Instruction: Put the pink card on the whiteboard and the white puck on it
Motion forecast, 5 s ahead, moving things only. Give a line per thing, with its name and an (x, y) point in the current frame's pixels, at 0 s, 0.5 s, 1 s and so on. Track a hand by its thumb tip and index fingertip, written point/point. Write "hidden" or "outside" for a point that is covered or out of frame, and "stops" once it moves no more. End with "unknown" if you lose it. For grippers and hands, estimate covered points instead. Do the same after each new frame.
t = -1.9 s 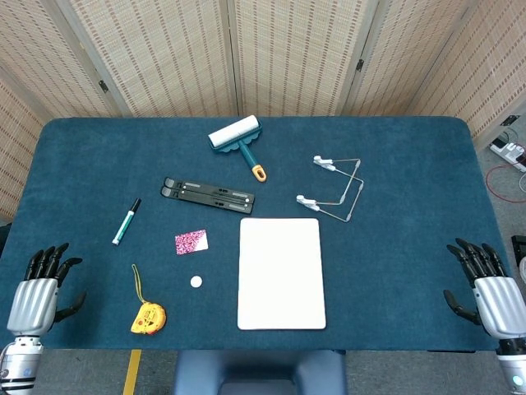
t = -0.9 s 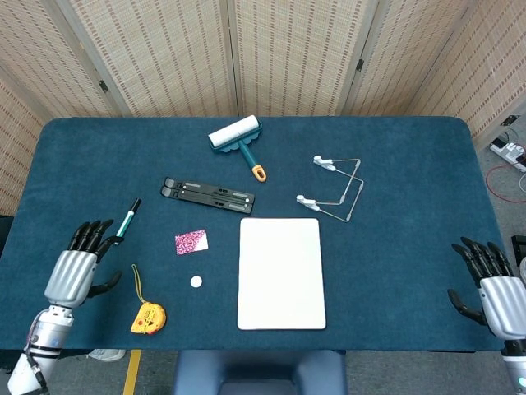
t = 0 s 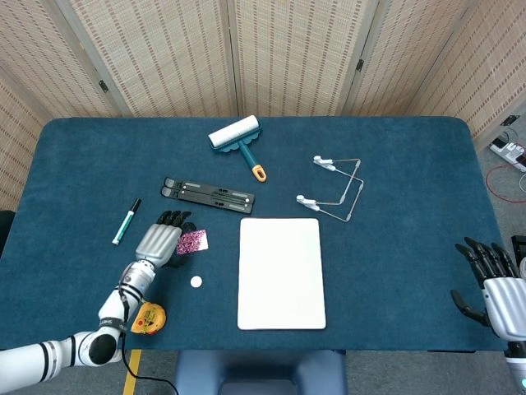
pink patterned card: (192, 242) (192, 242) (192, 242) (192, 242) (192, 244) (210, 248) (248, 261) (268, 266) stops
left robot hand: (184, 258)/(196, 228) (190, 256)/(196, 229) (190, 255)/(195, 230) (188, 255)/(194, 231) (189, 255)/(195, 231) (205, 260)/(213, 236) (241, 272)/(252, 247) (260, 276)/(274, 251) (264, 275)/(279, 242) (229, 271)/(242, 247) (198, 283)/(208, 263)
right robot hand: (453, 291)/(456, 245) (454, 291)/(458, 246) (457, 291)/(461, 246) (457, 291)/(461, 246) (456, 291)/(460, 246) (454, 291)/(458, 246) (459, 292)/(464, 247) (465, 292)/(471, 246) (464, 291)/(469, 245) (452, 290)/(455, 244) (445, 292)/(445, 248)

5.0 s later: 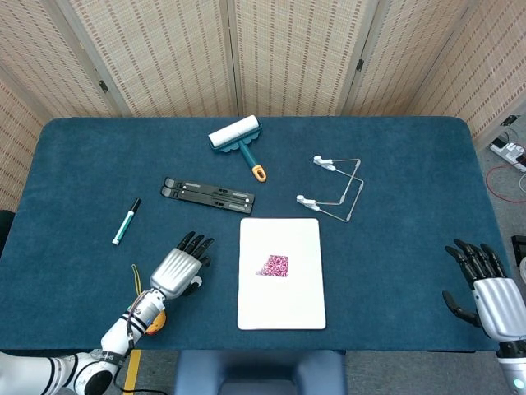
small white puck: (196, 281) (196, 281) (195, 281) (195, 279) (211, 272) (241, 268) (264, 269) (271, 267) stops
left robot hand: (198, 283)/(208, 263) (193, 289)/(202, 272) (193, 288)/(201, 272) (192, 286)/(201, 270) (207, 279)/(218, 262) (238, 275)/(250, 257) (262, 277)/(273, 259) (269, 274)/(279, 257) (270, 273)/(284, 244) (234, 253)/(244, 215) (170, 253)/(172, 214)
right robot hand: (445, 292)/(445, 248) (444, 293)/(444, 248) (443, 294)/(444, 249) (444, 294)/(445, 249) (446, 295)/(447, 249) (449, 294)/(452, 248) (453, 292)/(456, 247) (455, 292)/(459, 247) (456, 291)/(459, 246) (455, 290)/(457, 244) (449, 290)/(450, 245)

